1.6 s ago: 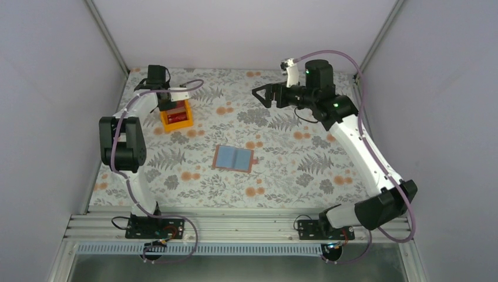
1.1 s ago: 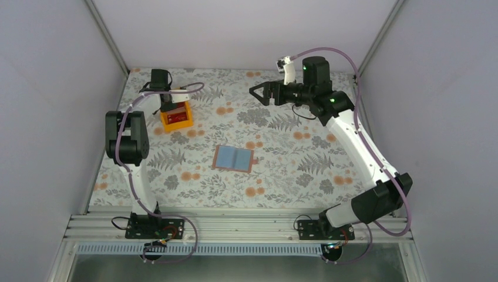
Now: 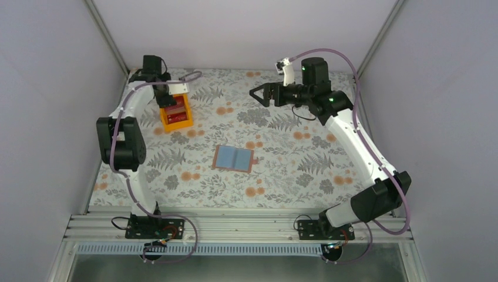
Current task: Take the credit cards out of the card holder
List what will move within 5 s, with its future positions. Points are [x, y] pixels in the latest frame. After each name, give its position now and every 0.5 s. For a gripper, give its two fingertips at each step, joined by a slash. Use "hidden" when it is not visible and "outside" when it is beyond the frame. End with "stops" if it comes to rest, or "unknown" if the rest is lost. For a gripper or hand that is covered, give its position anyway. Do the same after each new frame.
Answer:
card holder with blue sleeves: [234, 159] [232, 159] [231, 159] [229, 160] [223, 156] [221, 135] [223, 92] [226, 93] [226, 99] stops
robot's left gripper: [171, 82]/[176, 101] [190, 103]/[201, 112] [206, 147]/[218, 148] [211, 157]/[222, 154] [217, 157]/[224, 155] [223, 138]/[223, 138] [221, 90]/[221, 91] [224, 94]/[224, 95] [222, 99]/[222, 100] stops
robot's right gripper: [251, 93]/[266, 91] [241, 147]/[255, 147] [241, 159]/[255, 159] [237, 156]/[247, 157] [229, 153]/[235, 154] [237, 132]/[244, 133] [246, 103]/[254, 94] [238, 109]/[243, 95] [248, 114]/[255, 94] [242, 108]/[247, 93] [232, 114]/[236, 97]

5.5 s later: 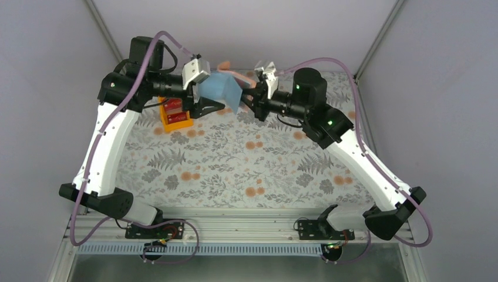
card holder with blue sleeves: [225, 88] [238, 77] [231, 86] [229, 85] [232, 81] [234, 84] stops
robot's left gripper: [220, 78]/[224, 105] [211, 71]/[223, 95] [224, 83]/[235, 102] [217, 78]/[232, 96] [183, 65]/[203, 79] [210, 50]/[224, 70] [233, 70]/[248, 95] [220, 63]/[238, 87] [240, 75]/[253, 103] [230, 65]/[245, 93] [198, 58]/[215, 82]
robot's right gripper: [235, 92]/[236, 91] [251, 91]/[253, 91] [236, 91]/[237, 91] [233, 90]/[234, 90] [239, 87]/[240, 87] stops

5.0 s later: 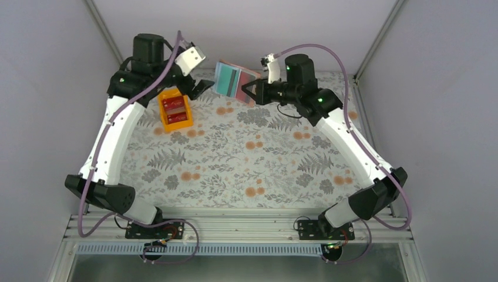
card holder with blue sleeves: [237, 83] [235, 93] [234, 98] [232, 99] [229, 99] [226, 97] [223, 100] [222, 102] [222, 101] [222, 104] [222, 109]
teal credit card: [227, 80] [225, 93] [224, 99] [223, 103] [222, 103] [221, 102] [219, 104] [218, 108] [218, 109] [220, 110] [224, 110]
red credit card: [246, 87] [247, 96] [247, 99] [245, 99] [244, 98] [242, 96] [239, 98] [238, 98] [238, 97] [240, 101] [241, 107]
robot's left gripper: [198, 58]/[214, 82] [211, 79]/[216, 103] [218, 93]/[218, 109] [222, 108]/[221, 110] [220, 105]/[220, 107] [219, 104]/[219, 106] [217, 109]/[217, 111] [216, 114]/[216, 115] stops
robot's right gripper: [243, 88]/[244, 88] [243, 100]/[243, 99] [244, 104]/[244, 103] [243, 103]/[246, 97] [261, 99]/[267, 85] [229, 118]/[230, 108] [228, 118]/[229, 108] [234, 111]/[234, 102] [228, 118]/[228, 111] [228, 113]/[228, 113] [233, 114]/[233, 114]

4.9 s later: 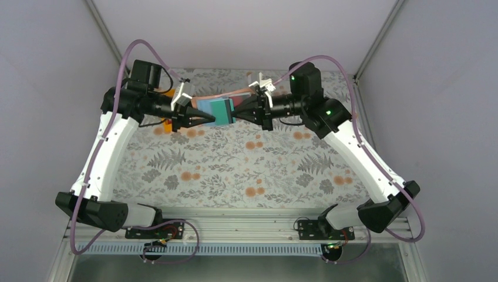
card holder with blue sleeves: [222, 107] [226, 122] [230, 137] [229, 142] [227, 135] [226, 132] [226, 132] [226, 132] [226, 132] [226, 132] [228, 123]
teal credit card: [222, 111] [235, 104] [247, 97] [268, 93] [290, 124] [304, 146] [313, 150] stops
red credit card: [241, 104] [242, 121] [242, 137] [240, 142] [237, 134] [235, 131] [235, 130] [235, 130] [235, 130] [235, 130] [239, 122]
robot's left gripper: [216, 115]/[215, 118] [216, 117]/[215, 118] [226, 138]/[226, 139] [227, 148]/[228, 148] [221, 140]/[222, 140] stops
robot's right gripper: [232, 114]/[232, 113] [253, 107]/[253, 106] [262, 103]/[263, 103] [277, 84]/[277, 84] [297, 115]/[298, 115] [310, 145]/[310, 145] [314, 147]/[315, 147] [311, 148]/[311, 148] [309, 144]/[309, 144] [310, 138]/[311, 141] [315, 111]/[316, 114]

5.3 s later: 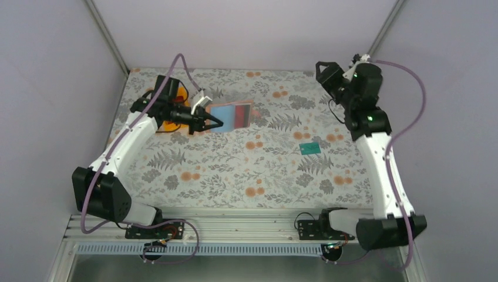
card holder with blue sleeves: [230, 116] [230, 110] [227, 106] [226, 105] [226, 103] [224, 100] [222, 98] [223, 101] [222, 103] [222, 105] [222, 107]
red credit card: [242, 116] [242, 111] [241, 109] [237, 109] [230, 109] [220, 108] [217, 106] [216, 107] stops
robot's left gripper: [223, 122]/[223, 123] [216, 110]/[216, 112] [215, 109]/[215, 110] [215, 107]/[215, 109] [216, 106]/[216, 107] [216, 107]/[216, 108] [216, 107]/[215, 108] [216, 106]/[215, 115] [218, 98]/[213, 127] [212, 102]/[209, 117] [209, 108]/[209, 111]
robot's right gripper: [317, 64]/[323, 73] [274, 86]/[281, 77] [257, 116]/[258, 99] [244, 114]/[247, 100] [231, 117]/[236, 102] [224, 103]/[233, 90] [220, 101]/[224, 95] [226, 99]/[226, 98] [227, 99]/[227, 99] [228, 103]/[228, 102] [228, 107]/[228, 106]

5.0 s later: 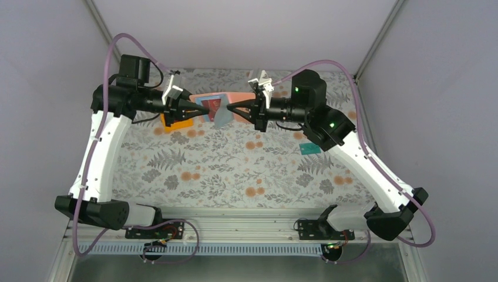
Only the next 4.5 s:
card holder with blue sleeves: [222, 107] [205, 90] [205, 87] [215, 93] [221, 99] [221, 102] [222, 104] [223, 104] [217, 98] [218, 123]
red credit card: [213, 108] hidden hidden [216, 107] [216, 108] [218, 108] [228, 107] [238, 106] [246, 102] [264, 80]
robot's left gripper: [209, 108]/[209, 110] [194, 89]/[195, 91] [201, 88]/[202, 89] [210, 103]/[210, 105] [209, 107]/[209, 109] [210, 105]/[209, 112] [209, 109]/[209, 110] [209, 107]/[209, 109] [205, 100]/[204, 101] [206, 120]/[206, 121]
robot's right gripper: [227, 107]/[228, 107] [237, 100]/[255, 81] [217, 112]/[219, 99] [224, 99]/[228, 92] [225, 111]/[225, 110] [227, 112]/[227, 112] [234, 111]/[234, 111] [249, 108]/[249, 108] [250, 108]/[250, 108] [269, 89]/[269, 89]

